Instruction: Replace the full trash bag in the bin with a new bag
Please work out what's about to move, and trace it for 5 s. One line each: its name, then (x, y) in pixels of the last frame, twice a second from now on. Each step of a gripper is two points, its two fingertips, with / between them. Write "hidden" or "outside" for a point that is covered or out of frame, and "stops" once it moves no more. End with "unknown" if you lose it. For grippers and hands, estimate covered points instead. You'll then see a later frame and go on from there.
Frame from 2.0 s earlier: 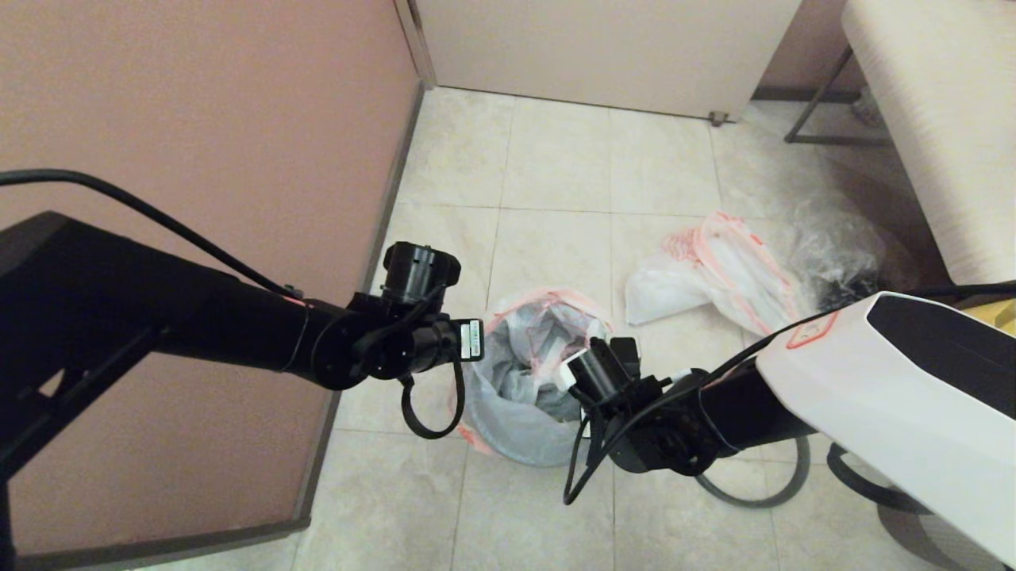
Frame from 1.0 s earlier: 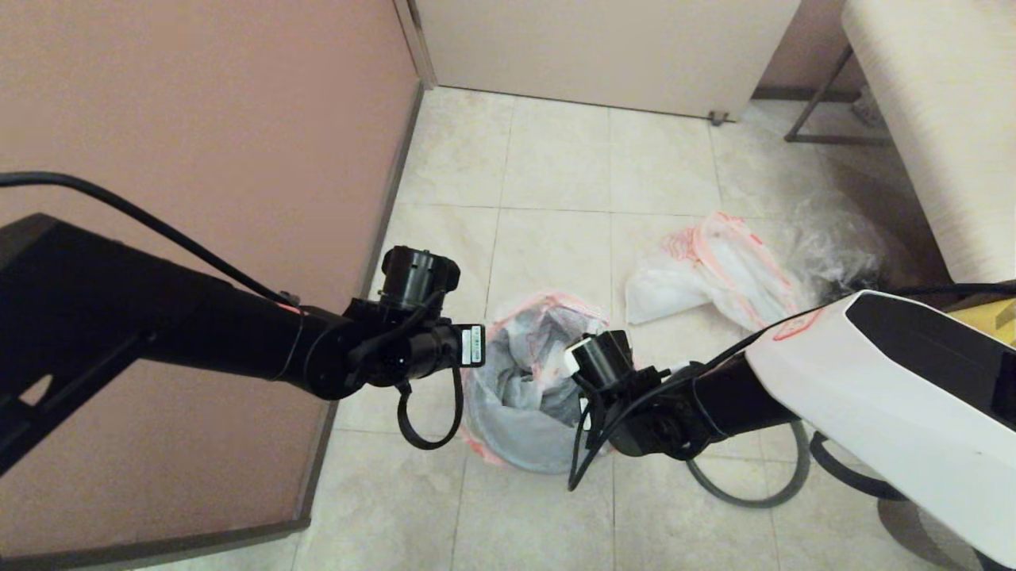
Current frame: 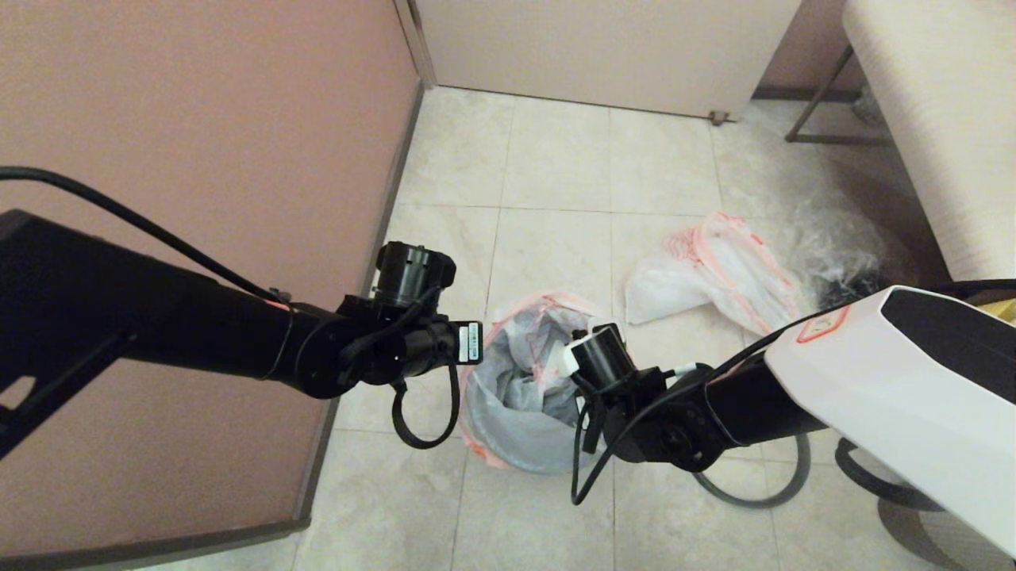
white drawstring trash bag: (537, 382) (537, 382) (534, 389) (536, 407) stops
round trash bin: (540, 393) (540, 393) (538, 399) (539, 414) stops
robot's left gripper: (462, 339)/(463, 339) (461, 335)/(462, 336) (462, 339)/(463, 339) (464, 352)/(466, 352) (454, 367)/(478, 371) (445, 368)/(490, 377) (456, 370)/(457, 370) (447, 365)/(448, 365) (452, 352)/(453, 352) (466, 316)/(467, 316) (463, 327)/(464, 326)
robot's right gripper: (602, 388)/(627, 383) (607, 395)/(658, 387) (617, 398)/(634, 395) (622, 396)/(630, 394) (620, 395)/(628, 393) (616, 394)/(625, 392) (617, 394)/(626, 392) (618, 393)/(627, 391) (620, 393)/(629, 391) (618, 402)/(626, 400) (608, 411)/(616, 408)

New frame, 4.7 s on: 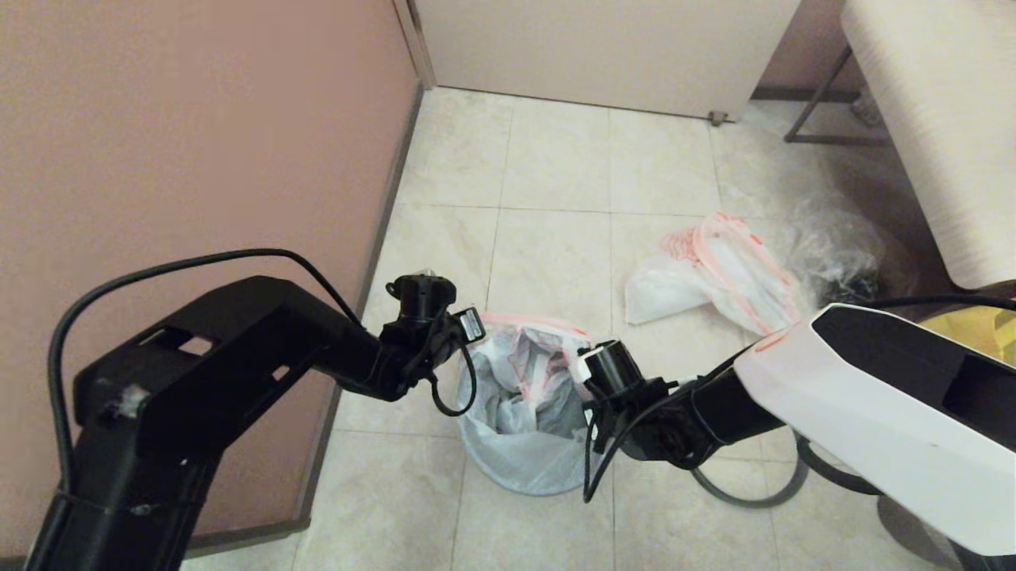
robot's left gripper: (465, 322)/(466, 321) (466, 335)/(466, 335) (449, 344)/(463, 340) (427, 348)/(470, 336) (420, 352)/(479, 340) (416, 347)/(481, 333) (427, 342)/(460, 335) (425, 319)/(426, 318) (419, 311)/(420, 311) stops
robot's right gripper: (614, 407)/(622, 405) (605, 408)/(613, 405) (605, 403)/(612, 400) (604, 394)/(612, 391) (592, 384)/(627, 372) (603, 410)/(659, 385) (582, 402)/(637, 377) (558, 387)/(559, 386) (536, 410)/(537, 410) (552, 408)/(553, 407) (554, 423)/(555, 422)

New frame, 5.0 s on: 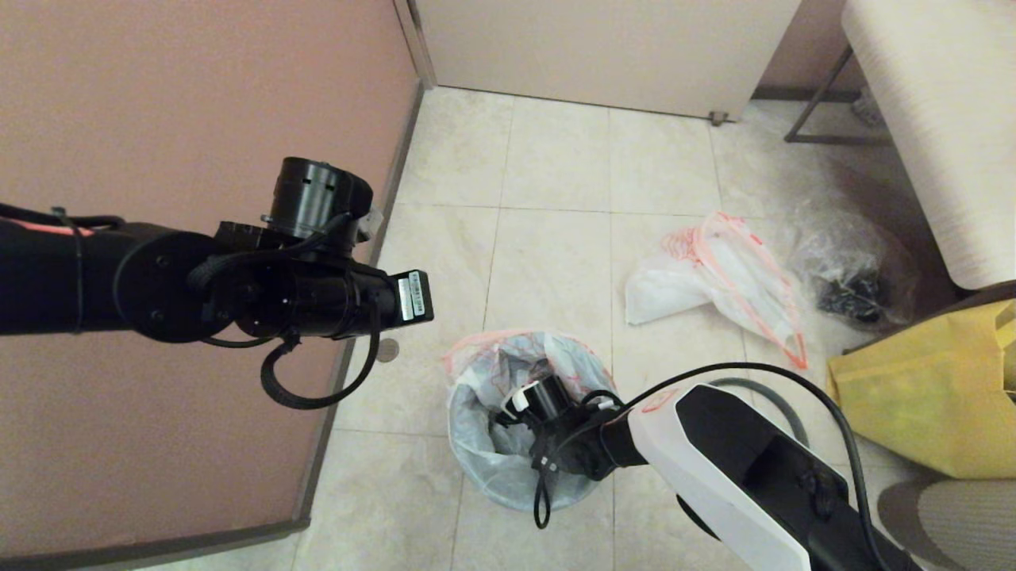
robot's left gripper: (420, 309)/(421, 309) (420, 308)/(422, 308) (406, 293)/(408, 293) (422, 299)/(423, 299) (426, 300)/(427, 300) (439, 310)/(440, 310) (458, 324)/(459, 323) stops
robot's right gripper: (554, 423)/(555, 422) (553, 426)/(553, 426) (535, 425)/(536, 424) (738, 442)/(739, 442) (820, 434)/(821, 434) (808, 430)/(809, 430) (806, 438)/(807, 438) (795, 445)/(818, 445) (783, 436)/(824, 438) (798, 451)/(799, 451) (805, 441)/(806, 441)

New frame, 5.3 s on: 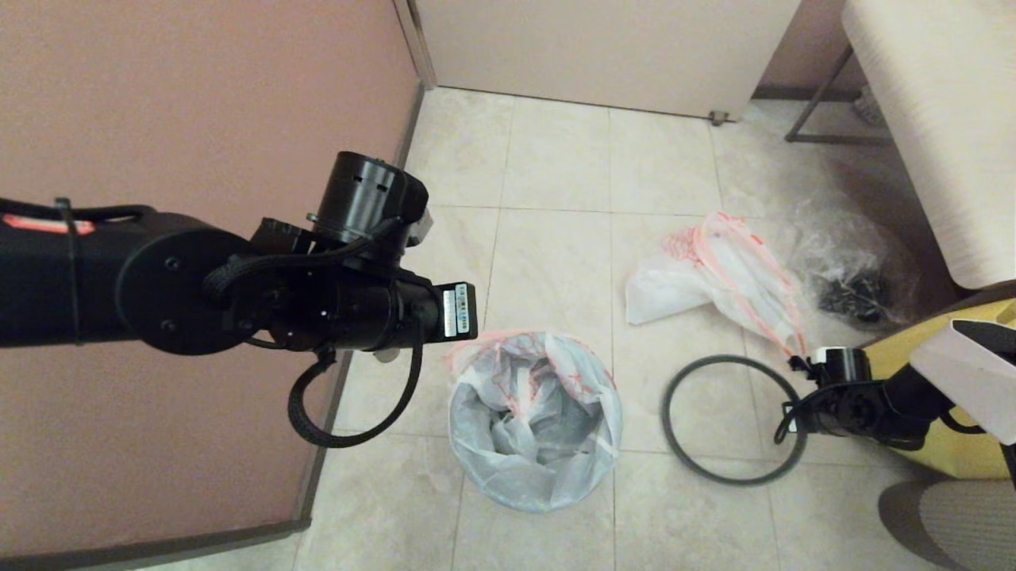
gray bin rim ring: (733, 419) (726, 367) (703, 297) (679, 251) (628, 240) (580, 236) (565, 329) (548, 402) (536, 429) stops
robot's left gripper: (461, 321)/(463, 320) (460, 311)/(461, 311) (459, 304)/(461, 303) (457, 297)/(459, 297) (455, 294)/(456, 294) (461, 299)/(463, 299) (463, 300)/(465, 300) (463, 298)/(465, 298) (460, 293)/(461, 293) (455, 286)/(456, 286) (451, 281)/(452, 281)
robot's right gripper: (804, 418)/(805, 418) (798, 366)/(799, 366) (789, 291)/(791, 291) (761, 252)/(762, 252) (716, 199)/(718, 200) (670, 225)/(672, 225) (650, 296)/(651, 296) (627, 358)/(629, 358) (613, 384)/(614, 384) stops

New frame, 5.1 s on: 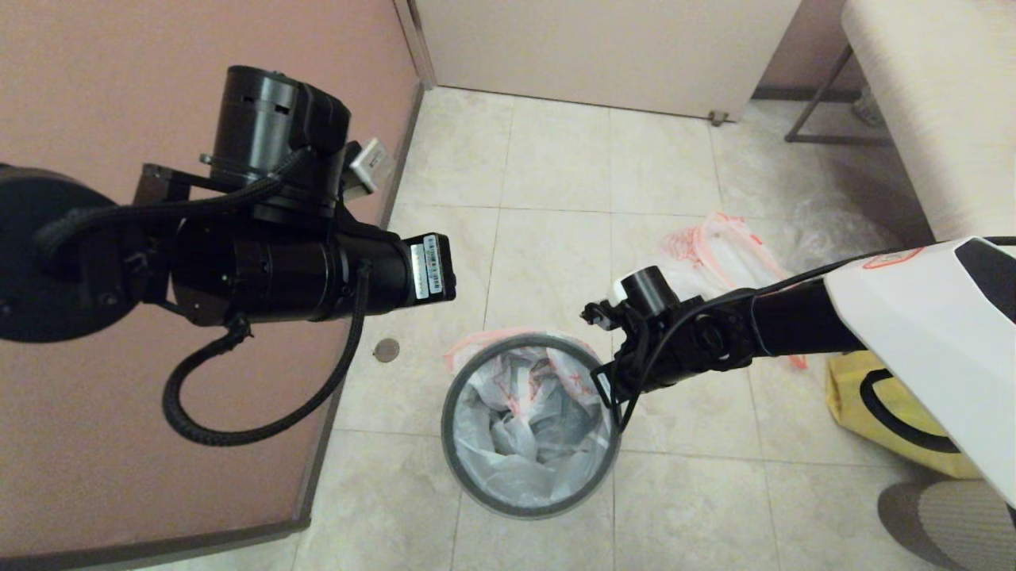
white drawstring trash bag: (533, 419) (533, 419) (533, 419) (533, 419) (529, 424) (523, 430) stops
round trash bin: (535, 420) (535, 420) (535, 420) (535, 422) (530, 428) (525, 435) stops

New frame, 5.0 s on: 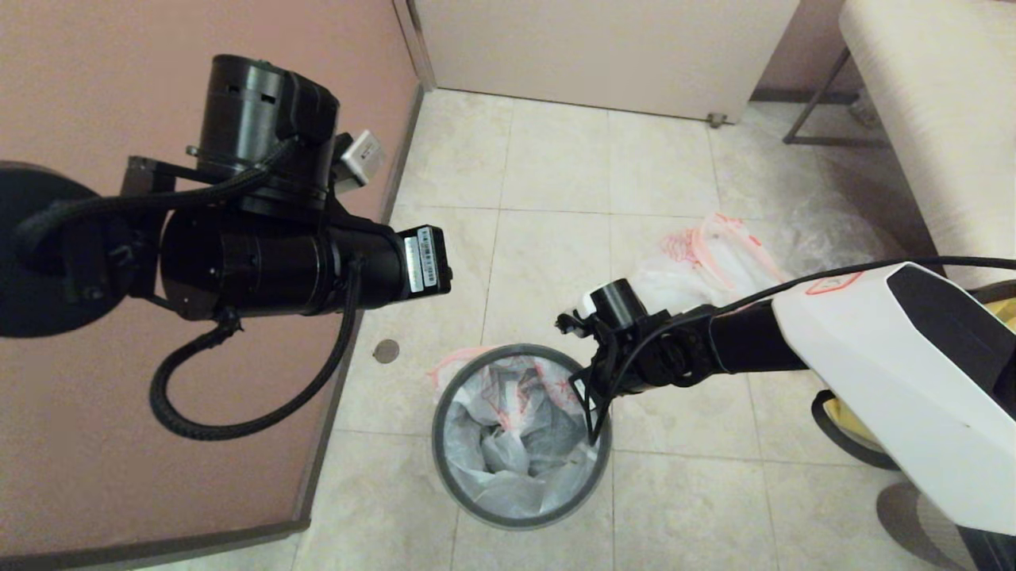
white drawstring trash bag: (519, 431) (527, 425) (540, 417) (546, 412) stops
round trash bin: (521, 435) (529, 428) (540, 420) (546, 416) stops
gray bin rim ring: (521, 436) (529, 430) (540, 420) (546, 416) stops
robot's left gripper: (447, 274)/(448, 274) (447, 275)/(448, 275) (448, 275)/(449, 275) (446, 287)/(448, 287) (450, 309)/(452, 309) (448, 306)/(450, 306) (448, 304)/(450, 304) (449, 325)/(451, 325) (449, 390)/(450, 390) (460, 404)/(461, 403) (472, 411)/(473, 411)
robot's right gripper: (590, 384)/(591, 383) (599, 378)/(600, 378) (582, 380)/(613, 364) (585, 382)/(635, 359) (578, 377)/(638, 360) (582, 392)/(604, 385) (598, 388)/(599, 388) (611, 383)/(612, 383) stops

